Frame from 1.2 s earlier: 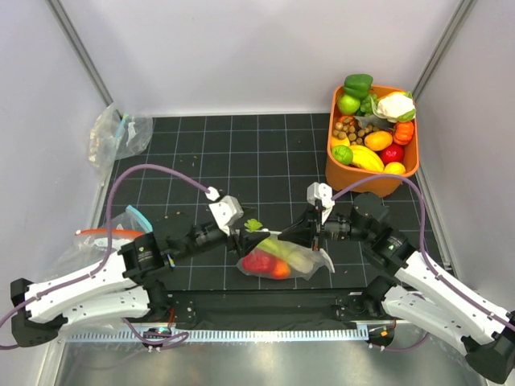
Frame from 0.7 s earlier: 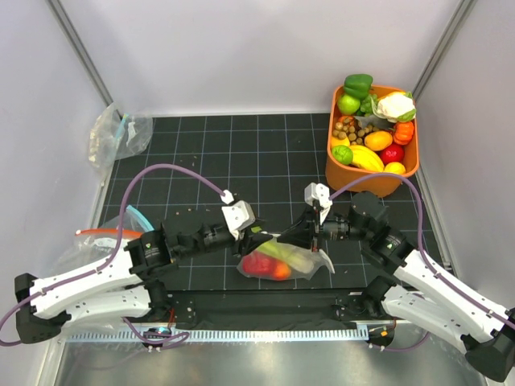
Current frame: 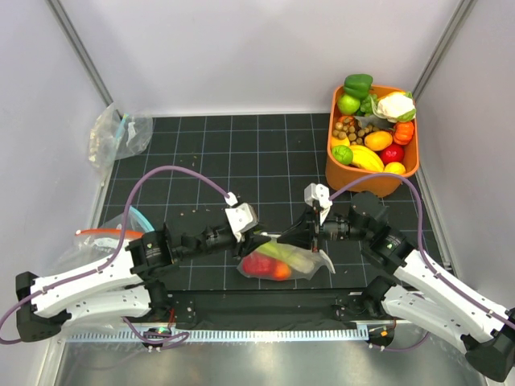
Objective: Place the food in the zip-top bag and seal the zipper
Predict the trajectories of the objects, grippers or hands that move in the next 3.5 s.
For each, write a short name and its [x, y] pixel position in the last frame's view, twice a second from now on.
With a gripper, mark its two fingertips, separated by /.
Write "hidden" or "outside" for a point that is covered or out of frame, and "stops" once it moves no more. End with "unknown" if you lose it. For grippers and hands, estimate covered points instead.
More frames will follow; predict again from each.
clear zip-top bag with celery and fruit: [283, 258] [283, 257] [285, 248] [288, 243] [293, 230] [294, 217] [303, 201] [307, 202]
robot's left gripper: [267, 228]/[271, 237] [258, 232]/[258, 233] [255, 227]/[255, 227] [234, 209]/[253, 231] [195, 201]/[222, 213] [197, 202]/[227, 212] [201, 203]/[231, 213] [204, 203]/[234, 214]
robot's right gripper: [277, 238]/[277, 238] [278, 235]/[278, 235] [287, 224]/[287, 224] [290, 218]/[290, 218] [293, 206]/[293, 206] [299, 182]/[299, 182] [316, 160]/[319, 160] [343, 142]/[368, 157]

